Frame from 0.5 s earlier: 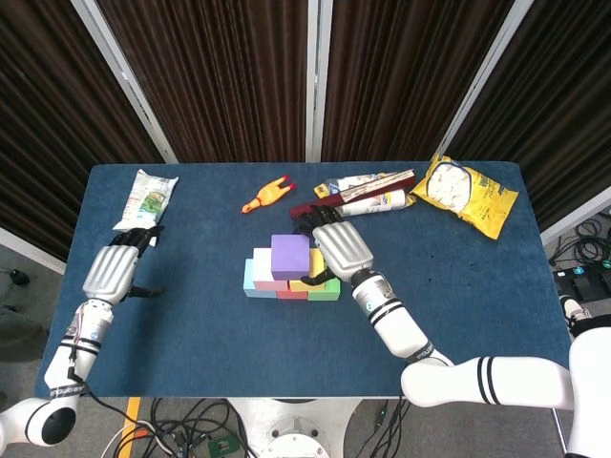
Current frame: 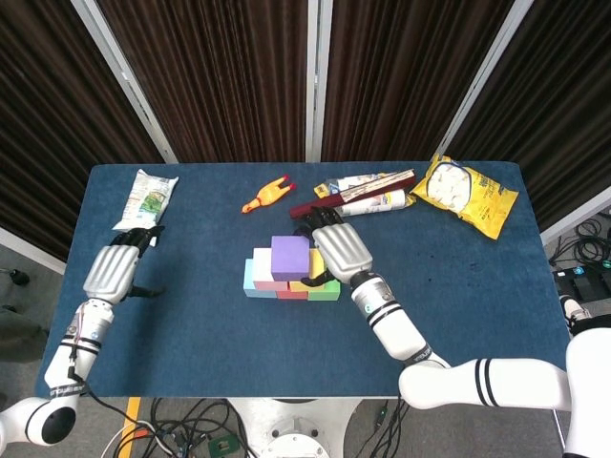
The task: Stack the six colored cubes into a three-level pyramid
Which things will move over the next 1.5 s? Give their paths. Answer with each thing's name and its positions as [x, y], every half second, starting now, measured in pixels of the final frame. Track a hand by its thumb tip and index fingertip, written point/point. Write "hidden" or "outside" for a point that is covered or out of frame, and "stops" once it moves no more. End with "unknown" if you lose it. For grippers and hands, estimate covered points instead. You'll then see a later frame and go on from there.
left robot hand: [162, 291]/[163, 227] [161, 290]/[162, 226] [146, 287]/[145, 223] [116, 284]/[104, 222]
right robot hand: [302, 280]/[296, 232] [306, 279]/[299, 216] [345, 273]/[340, 202] [437, 276]/[446, 207]

